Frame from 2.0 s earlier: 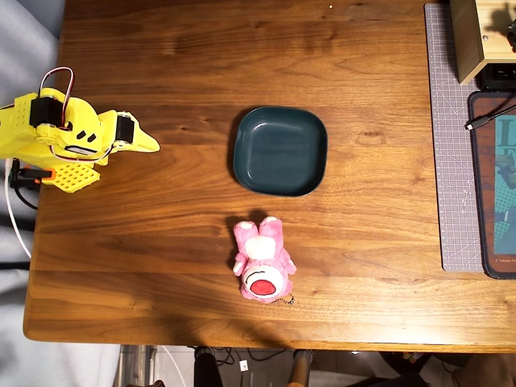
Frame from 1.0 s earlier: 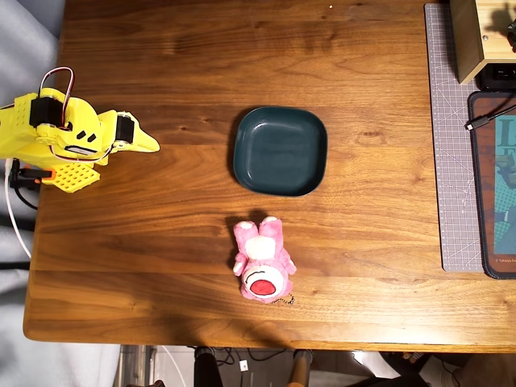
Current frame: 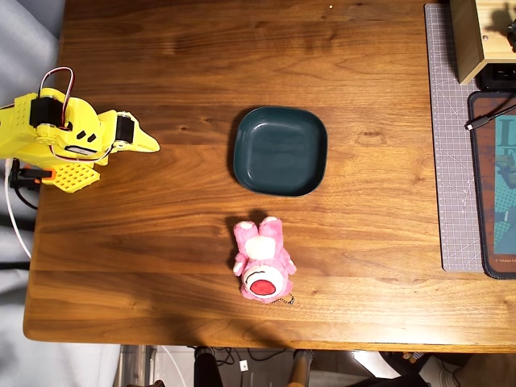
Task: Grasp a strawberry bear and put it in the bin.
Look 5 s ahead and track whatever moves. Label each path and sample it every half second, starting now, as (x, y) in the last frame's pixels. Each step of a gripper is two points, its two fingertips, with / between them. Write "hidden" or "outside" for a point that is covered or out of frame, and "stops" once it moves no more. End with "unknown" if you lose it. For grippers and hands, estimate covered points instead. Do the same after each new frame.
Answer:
yellow robot gripper: (158, 148)/(156, 149) (158, 148)/(156, 149) (159, 145)/(156, 147) (158, 147)/(156, 149) (157, 160)/(153, 162) (159, 179)/(154, 179) (210, 220)/(202, 218) (253, 248)/(241, 244) (285, 260)/(249, 253) (288, 252)/(248, 245) (290, 250)/(249, 243)

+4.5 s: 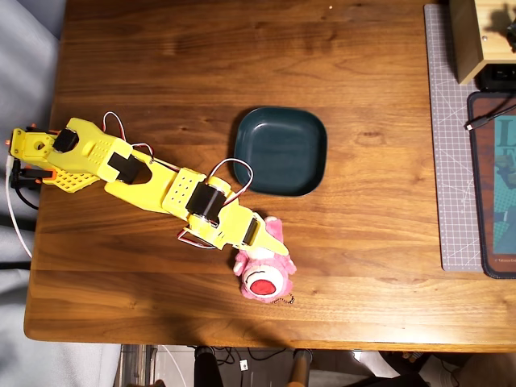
pink plush strawberry bear: (264, 260) (266, 260) (269, 259) (271, 259) (271, 259) (271, 259) (267, 259) (268, 256) (263, 250) (257, 247) (259, 240)
yellow robot gripper: (288, 252)/(248, 245) (290, 250)/(249, 243) (293, 247)/(250, 241) (294, 247)/(251, 241) (291, 254)/(248, 247) (287, 262)/(246, 253) (283, 256)/(245, 250) (286, 249)/(248, 243) (275, 239)/(246, 236) (261, 236)/(244, 235) (265, 228)/(248, 227)

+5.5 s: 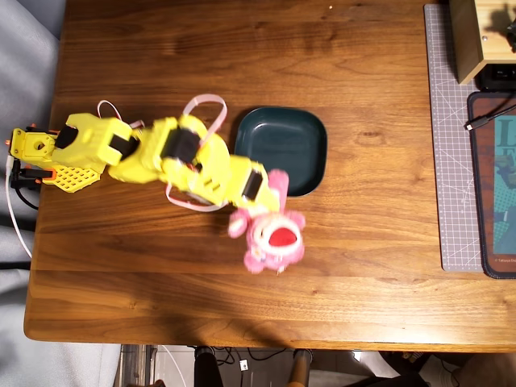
pink plush strawberry bear: (267, 221) (272, 148) (274, 127) (289, 145) (300, 160) (309, 174) (313, 180) stops
yellow robot gripper: (277, 206)/(258, 206) (278, 131)/(260, 132) (278, 110)/(260, 114) (293, 107)/(260, 113) (290, 107)/(256, 113) (275, 108)/(251, 112) (181, 101)/(169, 105) (139, 126)/(133, 129) (152, 149)/(148, 151) (156, 154)/(152, 156) (157, 155)/(154, 157)

